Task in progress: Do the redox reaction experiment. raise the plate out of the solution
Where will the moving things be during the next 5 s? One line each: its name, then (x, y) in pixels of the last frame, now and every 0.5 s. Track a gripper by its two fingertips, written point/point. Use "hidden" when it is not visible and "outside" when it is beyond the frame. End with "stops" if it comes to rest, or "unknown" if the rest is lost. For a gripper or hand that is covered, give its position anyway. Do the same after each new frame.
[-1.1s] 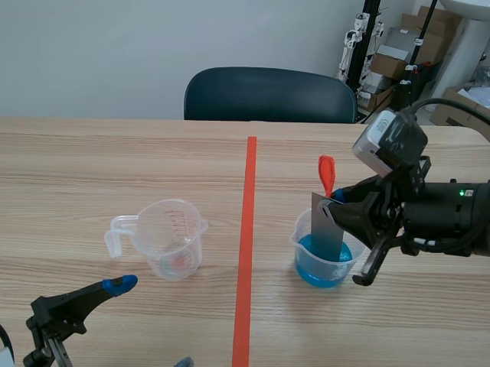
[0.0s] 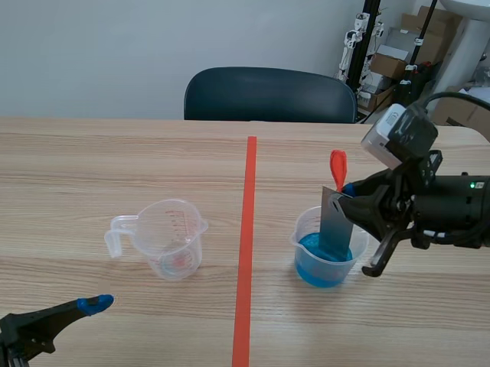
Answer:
metal plate with orange loop: (336, 224) (337, 213) (345, 192) (351, 161) (355, 146) (361, 139) (368, 131) (371, 129) stops
robot's left gripper: (110, 311)/outside outside outside (93, 210)/(93, 210) (157, 173)/(157, 173) (195, 193)/(195, 193) (232, 185)/(232, 185) (247, 189)/(247, 189) (270, 188)/(270, 188) (278, 193)/(278, 193) (278, 193)/(278, 193)
robot's right gripper: (336, 198)/(336, 197) (338, 183)/(339, 183) (349, 158)/(349, 158) (359, 123)/(359, 122) (376, 73)/(376, 73) (378, 95)/(379, 94) (381, 96)/(382, 95) (385, 79)/(385, 79) stops

